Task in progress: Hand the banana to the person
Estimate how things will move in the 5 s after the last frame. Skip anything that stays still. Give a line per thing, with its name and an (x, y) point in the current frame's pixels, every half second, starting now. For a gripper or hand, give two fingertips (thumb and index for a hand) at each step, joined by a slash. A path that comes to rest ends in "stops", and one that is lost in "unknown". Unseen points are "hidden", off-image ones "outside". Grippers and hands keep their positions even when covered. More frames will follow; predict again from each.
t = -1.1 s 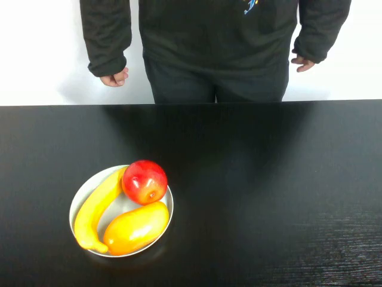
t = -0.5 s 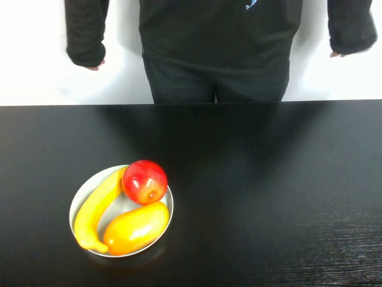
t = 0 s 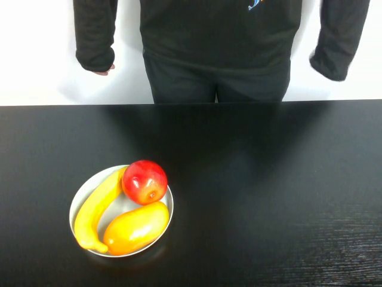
yellow banana: (96, 208) (96, 208) (96, 208) (96, 208) (96, 208) (96, 208) (96, 208) (98, 212) (72, 198) (51, 179) (113, 105)
hand on the left: (113, 67)/(106, 75) (114, 76)/(103, 84) (108, 76)/(95, 82) (108, 77)/(90, 84) (118, 83)/(99, 92) (131, 89)/(115, 99) (138, 93)/(131, 99) (133, 93)/(123, 100) (119, 94)/(145, 123) (109, 98)/(169, 146) (137, 123)/(199, 167)
hand on the right: outside outside (321, 82)/(329, 79) (306, 83)/(314, 80) (301, 83)/(315, 83) (308, 82)/(334, 88) (303, 60)/(336, 78) (297, 62)/(331, 78) (302, 56)/(322, 70) (307, 50)/(313, 62) (312, 42)/(320, 56)
robot's left gripper: outside outside outside (33, 217)/(33, 217) (93, 204)/(94, 204) (89, 185)/(113, 200) (94, 192)/(114, 207) (99, 199)/(111, 208) (77, 178)/(91, 189) (51, 161)/(68, 177) (119, 79)/(130, 99)

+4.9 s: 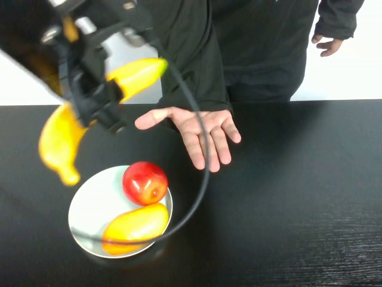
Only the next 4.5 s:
yellow banana: (91, 108) (180, 99) (189, 113) (192, 121) (195, 116) (194, 114) (194, 113) (194, 112) (190, 112) (187, 112)
hand on the left: (136, 124)/(201, 168) (139, 117)/(192, 161) (135, 111)/(184, 151) (155, 117)/(184, 137) (164, 113)/(190, 114) (164, 113)/(189, 112) (165, 112)/(190, 111) (165, 112)/(190, 111) (161, 112)/(186, 111) (158, 111)/(182, 111)
hand on the right: (313, 42)/(321, 56) (310, 42)/(317, 58) (312, 43)/(320, 58) (314, 43)/(321, 56) (315, 43)/(322, 55) (312, 46)/(318, 57) (311, 48)/(316, 59) stops
robot's left gripper: (94, 91)/(108, 110) (187, 86)/(193, 104) (193, 98)/(200, 116) (188, 73)/(201, 106) (90, 115)/(92, 117) outside outside outside outside outside

